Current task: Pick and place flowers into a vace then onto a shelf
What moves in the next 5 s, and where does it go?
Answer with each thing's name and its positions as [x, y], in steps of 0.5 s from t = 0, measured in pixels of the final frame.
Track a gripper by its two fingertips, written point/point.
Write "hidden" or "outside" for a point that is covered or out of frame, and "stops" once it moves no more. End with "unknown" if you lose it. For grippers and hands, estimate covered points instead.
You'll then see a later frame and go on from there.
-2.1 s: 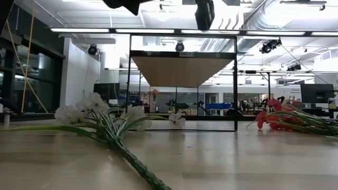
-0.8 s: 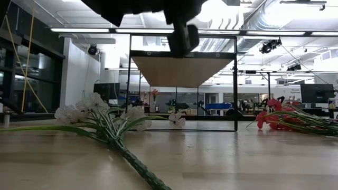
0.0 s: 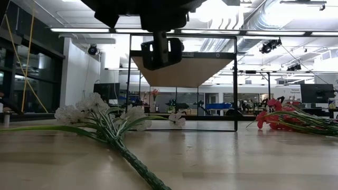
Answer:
left gripper: outside outside outside [145, 27]/[159, 8] [143, 46]/[158, 25] [151, 57]/[167, 40] [116, 52]/[139, 36] [107, 79]/[125, 71] [112, 84]/[129, 76] stops

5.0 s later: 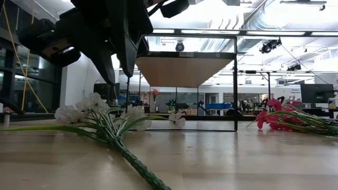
white artificial flower bouquet: [110, 129] [110, 129] [110, 129] [110, 129] [110, 129] [109, 130] [104, 130] [123, 130] [150, 106] [179, 69] [202, 46]
left gripper: [112, 85]/[130, 77] [109, 86]/[129, 77] [100, 94]/[133, 81] [83, 111]/[141, 94] [85, 137]/[137, 123] [83, 147]/[124, 138] [85, 147]/[105, 143] [109, 136]/[122, 135] [140, 108]/[149, 107] [169, 65]/[177, 60] [185, 19]/[192, 11]

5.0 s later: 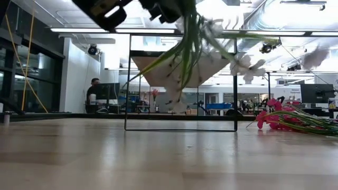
white artificial flower bouquet: [203, 45] [219, 13] [235, 3] hidden hidden hidden hidden hidden hidden hidden hidden

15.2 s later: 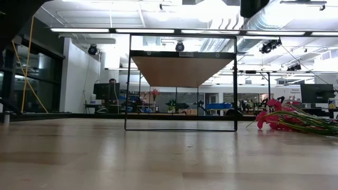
right gripper: outside outside outside outside outside [337, 46]/[337, 11] [337, 68]/[337, 31] [337, 86]/[337, 46] [337, 103]/[337, 59] [337, 101]/[337, 55] [337, 104]/[337, 54]

